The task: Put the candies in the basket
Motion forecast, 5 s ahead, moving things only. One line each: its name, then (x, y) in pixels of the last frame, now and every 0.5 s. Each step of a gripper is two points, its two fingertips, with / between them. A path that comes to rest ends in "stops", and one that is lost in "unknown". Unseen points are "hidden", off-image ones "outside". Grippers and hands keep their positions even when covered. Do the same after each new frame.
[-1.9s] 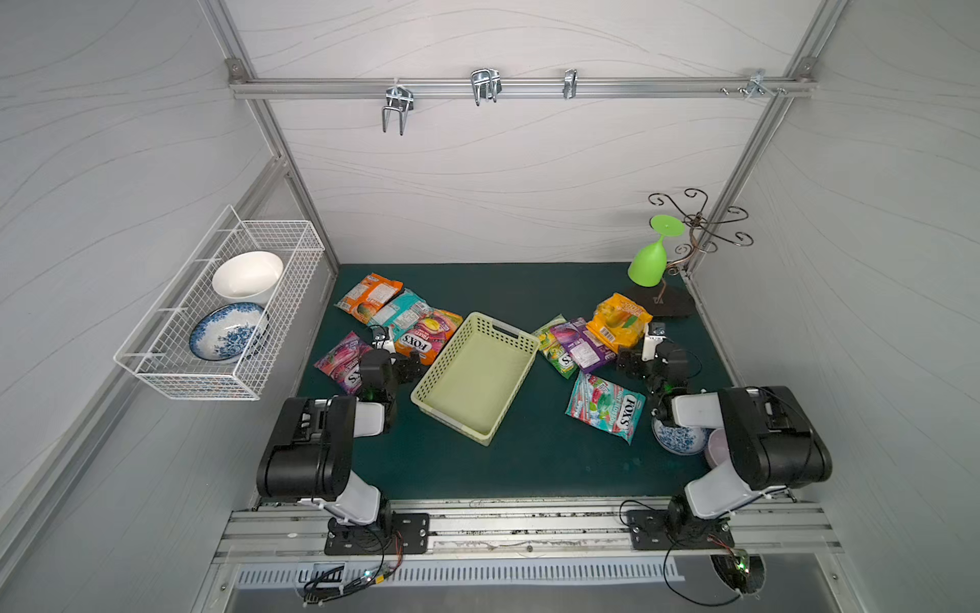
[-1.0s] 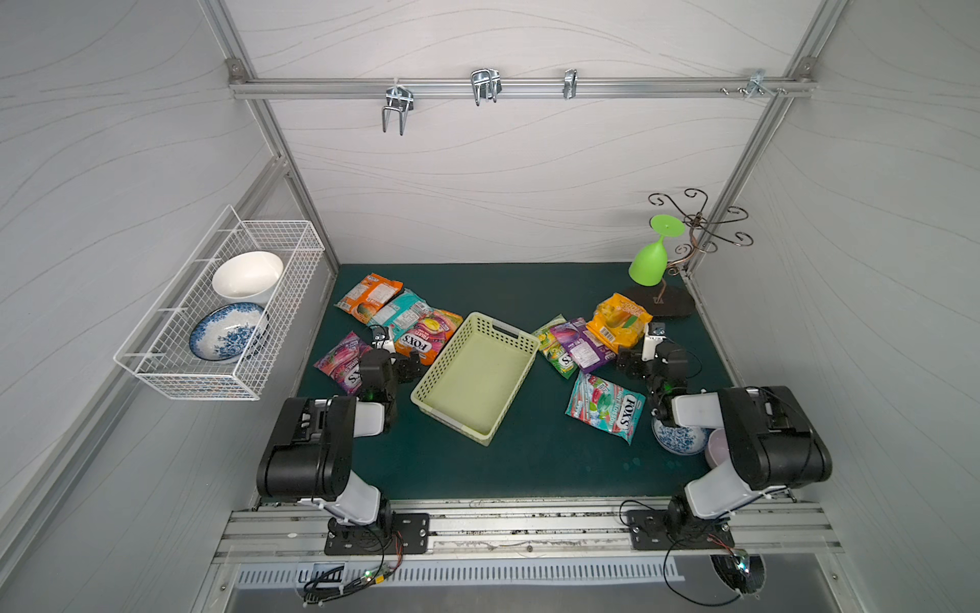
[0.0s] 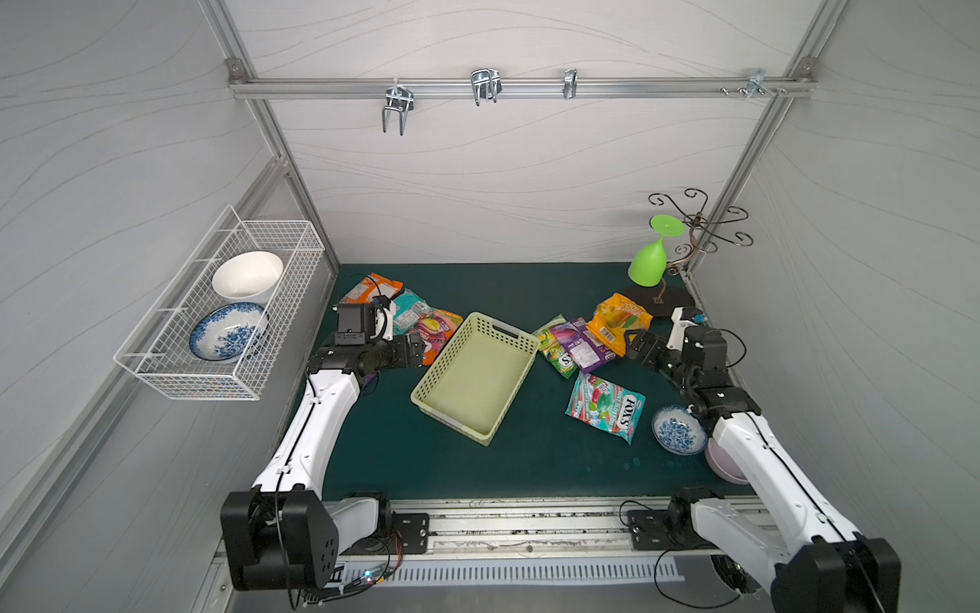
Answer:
light green plastic basket: (476, 377) (476, 377) (476, 377) (476, 377) (482, 376) (493, 376) stops
left gripper: (423, 363)/(423, 337) (431, 368)/(429, 344) (439, 371)/(436, 350) (449, 373)/(443, 356) (461, 378)/(453, 360) (475, 385)/(465, 365) (481, 390)/(471, 369) (481, 389)/(470, 367) (466, 391)/(461, 368) (438, 389)/(443, 365) (435, 385)/(438, 359)
right gripper: (625, 356)/(628, 333) (579, 370)/(584, 347) (543, 377)/(552, 356) (517, 382)/(527, 363) (511, 376)/(522, 358) (510, 364)/(521, 346) (507, 357)/(518, 337) (536, 355)/(542, 334) (561, 358)/(561, 334) (571, 356)/(565, 333) (560, 362)/(550, 343)

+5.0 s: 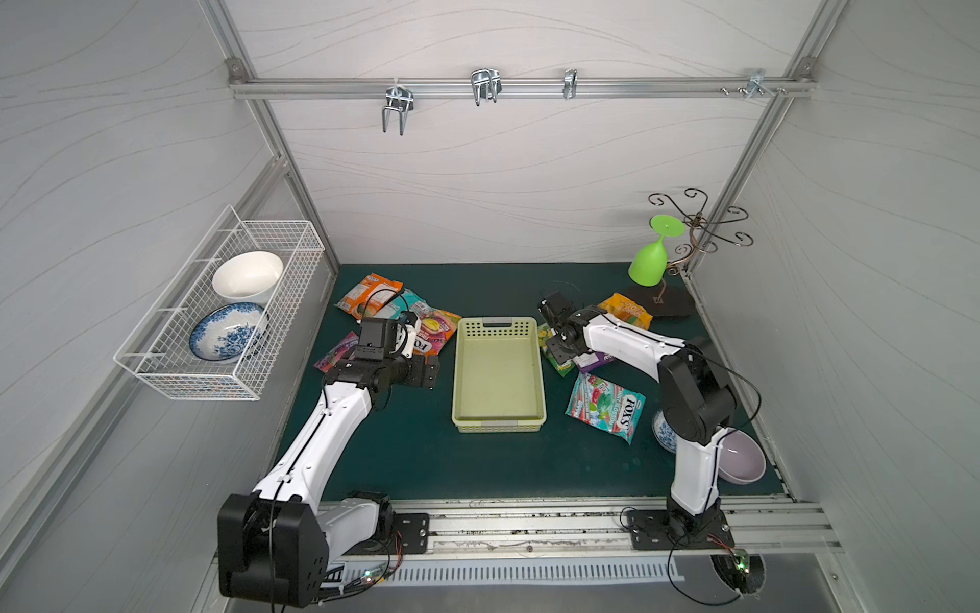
purple candy bag: (582, 345) (582, 345) hidden hidden hidden hidden hidden hidden (492, 363) stops
right gripper: (560, 362)/(550, 343) (559, 360)/(551, 346) (552, 355)/(548, 348) (544, 352)/(541, 347) (536, 349)/(533, 345) (517, 353)/(515, 349) (498, 354)/(497, 349) (491, 360)/(489, 356) (489, 376)/(487, 370) (499, 377)/(489, 367) (510, 372)/(493, 358)

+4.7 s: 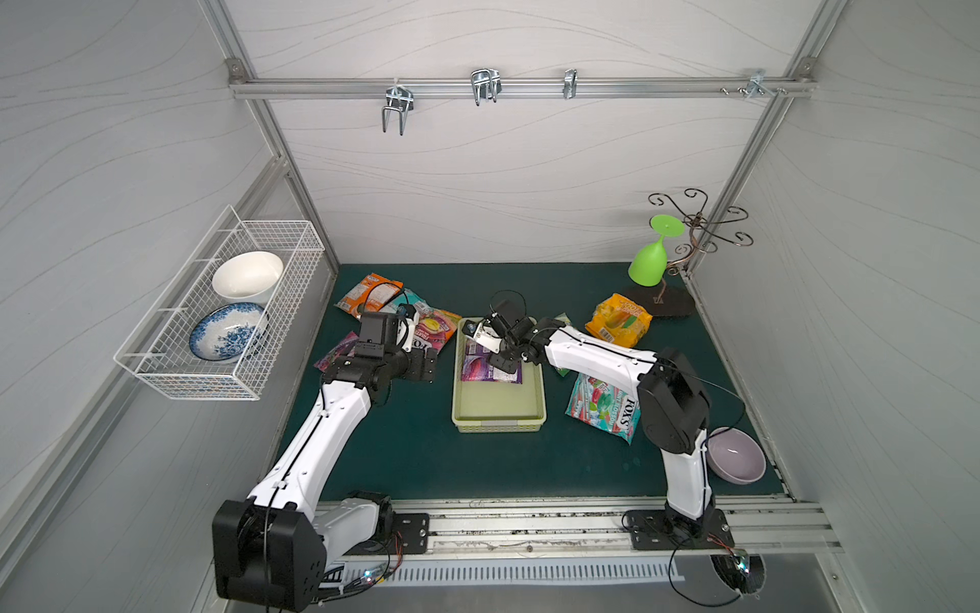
left gripper: (433, 379)/(435, 352) (433, 378)/(434, 352) (432, 377)/(433, 351) (430, 378)/(433, 351) (430, 378)/(433, 351) (428, 371)/(432, 346) (423, 357)/(432, 334) (416, 342)/(429, 323) (410, 334)/(424, 318) stops
right gripper: (507, 372)/(490, 360) (512, 372)/(495, 357) (518, 371)/(499, 354) (550, 369)/(533, 348) (593, 366)/(578, 340) (623, 384)/(611, 353) (629, 403)/(619, 365) stops

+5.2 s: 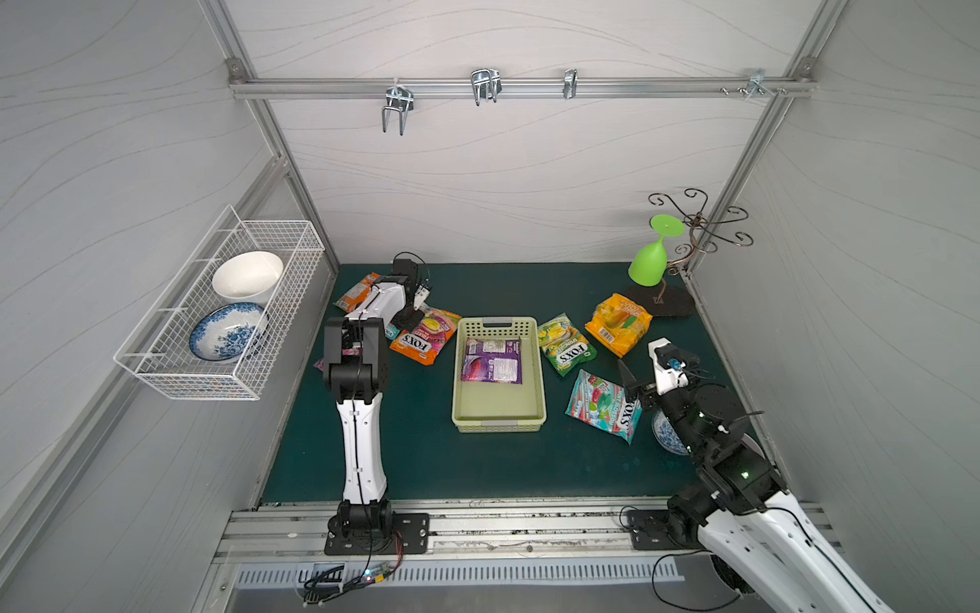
teal candy bag: (400, 316) (401, 309) (410, 301) (437, 318) (460, 343) (479, 362) (486, 366) (488, 373) (491, 379) (492, 394) (492, 402)
left gripper: (410, 329)/(415, 325) (401, 316)/(407, 311) (400, 310)/(406, 306) (421, 325)/(427, 321) (442, 348)/(448, 343) (459, 366)/(465, 361) (468, 372)/(474, 367) (472, 381)/(478, 376) (475, 389)/(483, 385) (478, 400)/(496, 390) (480, 407)/(504, 393)

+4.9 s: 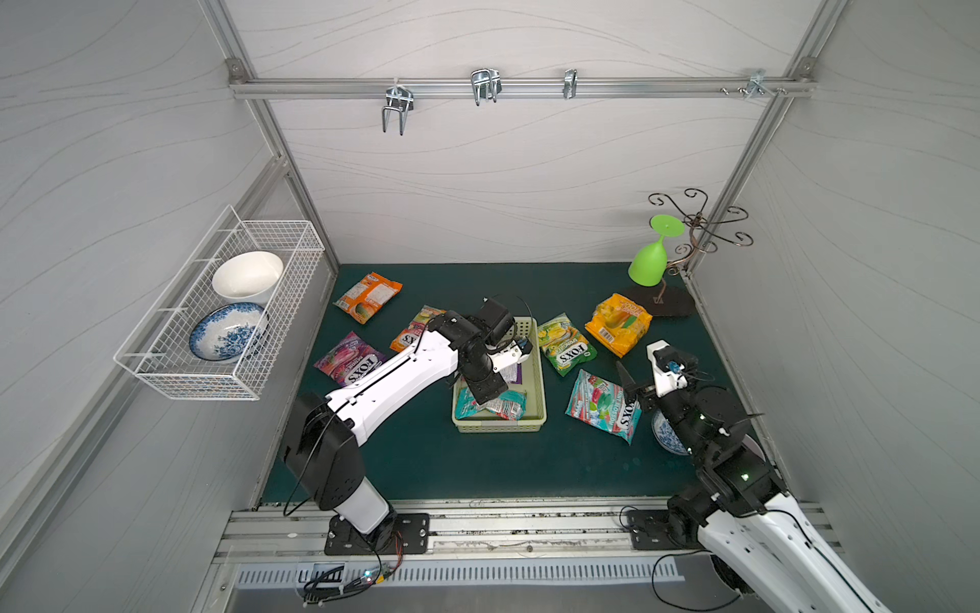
left gripper: (479, 405)/(504, 391) (482, 412)/(505, 399) (484, 415)/(505, 403) (489, 415)/(509, 403) (492, 418)/(512, 406) (491, 418)/(511, 405) (479, 418)/(501, 403) (464, 421)/(486, 402) (457, 416)/(477, 395) (450, 411)/(468, 387) (447, 408)/(464, 382)
right gripper: (628, 403)/(617, 363) (627, 403)/(616, 363) (626, 403)/(616, 363) (626, 403)/(616, 363) (626, 403)/(616, 363) (626, 403)/(616, 363) (623, 400)/(612, 362) (611, 388)/(599, 355) (591, 371)/(580, 342) (571, 353)/(562, 330) (562, 341)/(554, 320)

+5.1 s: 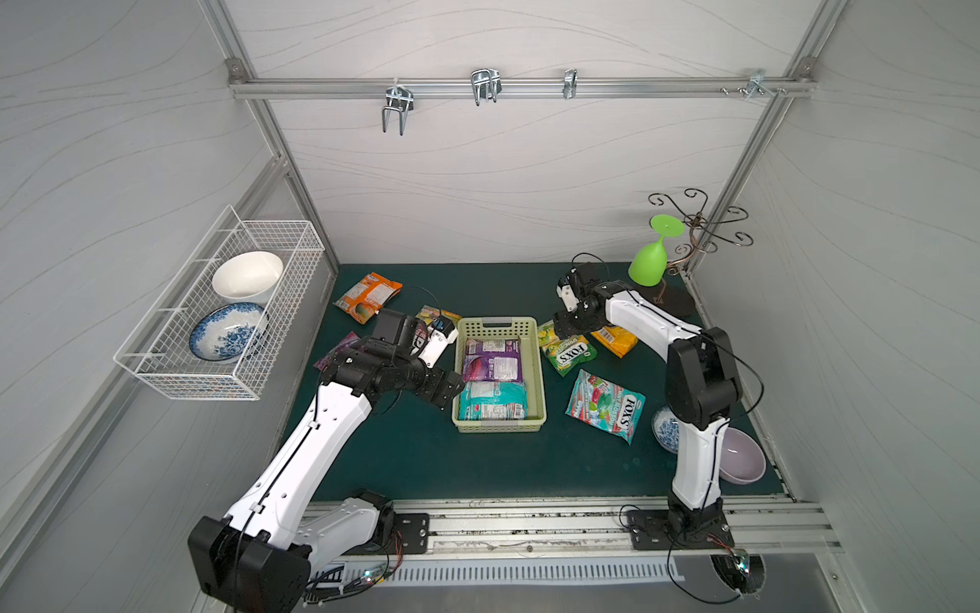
yellow-green candy bag: (565, 345) (565, 345) (565, 345) (565, 345) (565, 345) (565, 345) (567, 346) (570, 328) (541, 328) (510, 348) (502, 355)
left gripper: (447, 408)/(464, 382) (441, 399)/(455, 371) (436, 392)/(448, 363) (435, 391)/(447, 362) (435, 391)/(447, 362) (435, 391)/(447, 362) (435, 391)/(447, 362) (435, 390)/(446, 361) (431, 387)/(441, 358) stops
right gripper: (562, 339)/(554, 319) (564, 340)/(557, 321) (566, 341)/(559, 323) (566, 339)/(559, 322) (567, 334)/(559, 318) (562, 333)/(556, 320) (566, 330)/(561, 323) (572, 319)/(568, 313) (547, 326)/(543, 320) (514, 342)/(511, 336) (504, 352)/(498, 344)

